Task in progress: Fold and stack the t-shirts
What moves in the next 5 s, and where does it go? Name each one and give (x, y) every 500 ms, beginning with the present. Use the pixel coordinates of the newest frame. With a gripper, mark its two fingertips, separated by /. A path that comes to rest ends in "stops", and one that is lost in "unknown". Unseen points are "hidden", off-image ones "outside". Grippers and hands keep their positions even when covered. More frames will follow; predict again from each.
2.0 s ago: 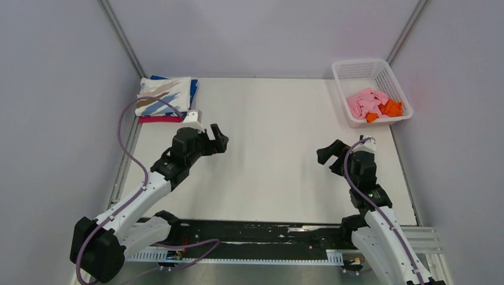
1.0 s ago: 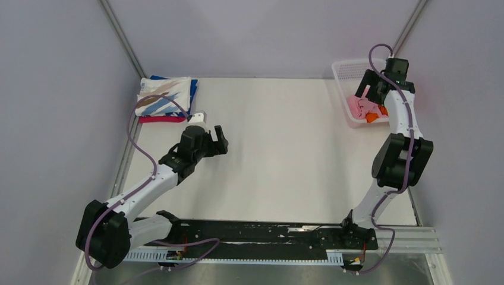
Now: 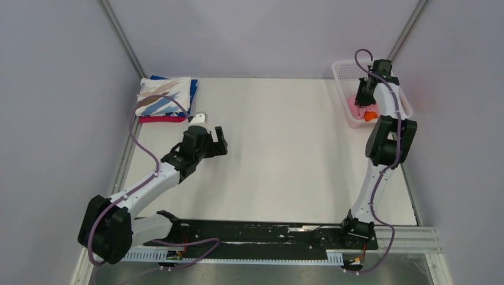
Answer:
pink t-shirt: (368, 103) (365, 85) (370, 23) (266, 93) (262, 123) (261, 139) (261, 139) (263, 139) (262, 138) (262, 130) (256, 126)
robot's left gripper: (206, 146)/(226, 143) (203, 146)/(224, 143) (197, 142)/(219, 139) (190, 146)/(211, 141) (185, 156)/(205, 150) (198, 159)/(218, 154) (235, 165)/(250, 164) (249, 163)/(250, 163) (233, 151)/(233, 151) (186, 113)/(186, 113) (141, 85)/(141, 85)
robot's right gripper: (358, 104)/(359, 105) (374, 66)/(375, 67) outside (279, 70)/(280, 70) (255, 112)/(257, 112) (247, 140)/(268, 136) (274, 155)/(291, 157) (271, 158)/(284, 161) (283, 151)/(284, 151) (332, 103)/(333, 104) (372, 78)/(373, 78)

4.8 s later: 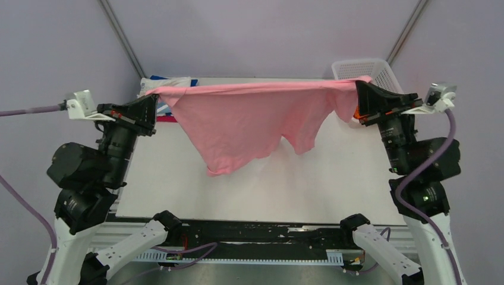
pink t-shirt: (254, 118) (261, 140) (269, 152) (275, 153) (276, 153) (273, 150) (266, 133) (266, 132) (264, 132) (266, 130) (265, 125)
robot's left gripper: (157, 90)/(157, 90) (121, 87)/(121, 87) (192, 79)/(193, 79) (203, 117)/(223, 112) (215, 134)/(235, 129) (208, 146)/(226, 139) (201, 142)/(218, 133) (199, 144)/(216, 134) (199, 151)/(216, 142) (196, 151)/(213, 141) (195, 150)/(212, 140)
robot's right gripper: (360, 79)/(361, 79) (392, 92)/(393, 92) (341, 68)/(342, 68) (313, 97)/(335, 101) (308, 127)/(328, 136) (301, 139)/(319, 149) (299, 108)/(317, 115) (306, 125)/(325, 133) (299, 155)/(308, 159) (323, 155)/(323, 155) (335, 137)/(336, 137)

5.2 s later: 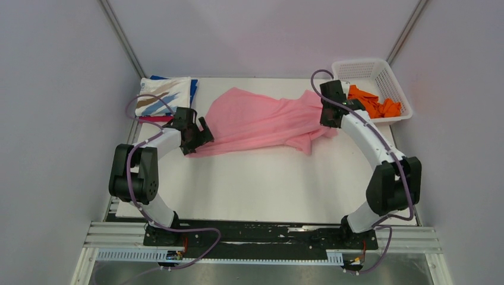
pink t-shirt: (263, 122) (272, 133) (272, 142) (272, 142) (272, 142) (272, 142) (272, 142) (275, 142) (276, 143) (274, 144) (269, 146)
robot's left gripper: (195, 150)/(212, 140) (194, 150)/(211, 140) (194, 147)/(211, 137) (175, 158)/(193, 146) (185, 166)/(196, 159) (189, 165)/(198, 160) (194, 164)/(202, 160) (202, 166)/(207, 164) (208, 167)/(208, 167) (195, 164)/(195, 164) (180, 157)/(180, 157)
robot's right gripper: (331, 123)/(331, 123) (332, 133)/(333, 133) (326, 135)/(347, 142) (335, 142)/(357, 155) (328, 148)/(350, 161) (329, 149)/(350, 162) (331, 150)/(352, 163) (332, 149)/(353, 162) (333, 148)/(354, 162) (328, 157)/(349, 170) (310, 185)/(332, 195)

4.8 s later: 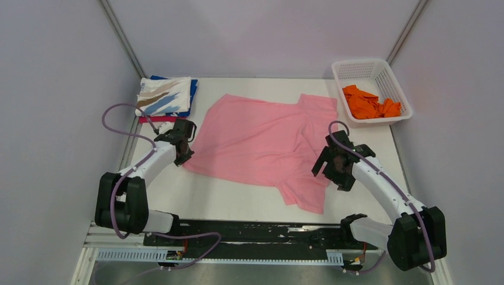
pink t-shirt: (269, 146) (268, 146) (267, 146) (268, 141) (276, 121) (268, 106) (271, 144) (266, 163) (265, 170) (264, 166) (264, 165)
robot's left gripper: (183, 160)/(183, 160) (182, 154)/(182, 154) (183, 156)/(183, 156) (186, 150)/(186, 150) (185, 101)/(185, 101) (146, 58)/(146, 58) (109, 76)/(109, 76) (168, 86)/(168, 86) (197, 123)/(197, 123) (194, 108)/(204, 102) (201, 111)/(217, 100)
robot's right gripper: (316, 176)/(338, 188) (308, 204)/(321, 209) (305, 210)/(311, 213) (314, 177)/(315, 177) (353, 104)/(353, 105) (407, 70)/(408, 70) (457, 74)/(458, 74) (370, 72)/(371, 73) (324, 111)/(325, 111) (320, 96)/(326, 99) (305, 101)/(323, 109)

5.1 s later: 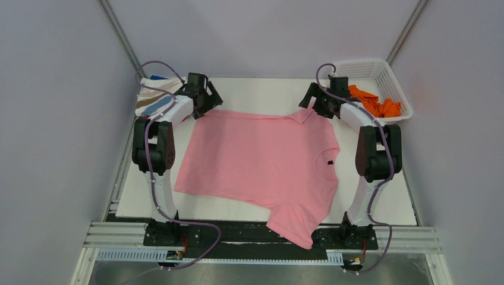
robot's left gripper: (205, 114)/(220, 103) (209, 120)/(224, 110) (209, 120)/(224, 110) (208, 117)/(223, 107) (207, 110)/(221, 99) (209, 100)/(222, 89) (210, 95)/(223, 83) (209, 105)/(225, 94) (225, 132)/(242, 125) (217, 149)/(235, 141) (229, 136)/(246, 129)
robot's right gripper: (301, 105)/(318, 113) (293, 113)/(309, 121) (285, 101)/(301, 108) (283, 87)/(297, 95) (289, 99)/(306, 105) (292, 117)/(309, 123) (289, 118)/(306, 125) (285, 111)/(302, 118) (289, 124)/(306, 131) (290, 135)/(308, 142) (288, 125)/(307, 133)

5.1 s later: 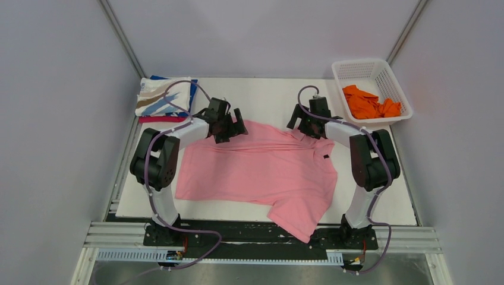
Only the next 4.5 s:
pink t-shirt: (261, 171) (262, 170) (262, 169) (263, 168) (263, 167) (262, 168) (262, 168) (262, 167) (263, 162) (266, 156)
robot's left gripper: (230, 140)/(248, 133) (230, 142)/(247, 135) (229, 142)/(246, 135) (227, 143)/(244, 137) (223, 141)/(241, 135) (220, 141)/(239, 134) (216, 144)/(234, 136) (212, 123)/(229, 115) (212, 121)/(228, 113) (205, 116)/(220, 106)
robot's right gripper: (289, 126)/(307, 133) (283, 119)/(300, 127) (273, 106)/(287, 115) (259, 95)/(272, 103) (263, 92)/(280, 97) (269, 116)/(285, 122) (249, 106)/(265, 109) (274, 105)/(292, 108) (286, 108)/(303, 113) (305, 96)/(320, 106)

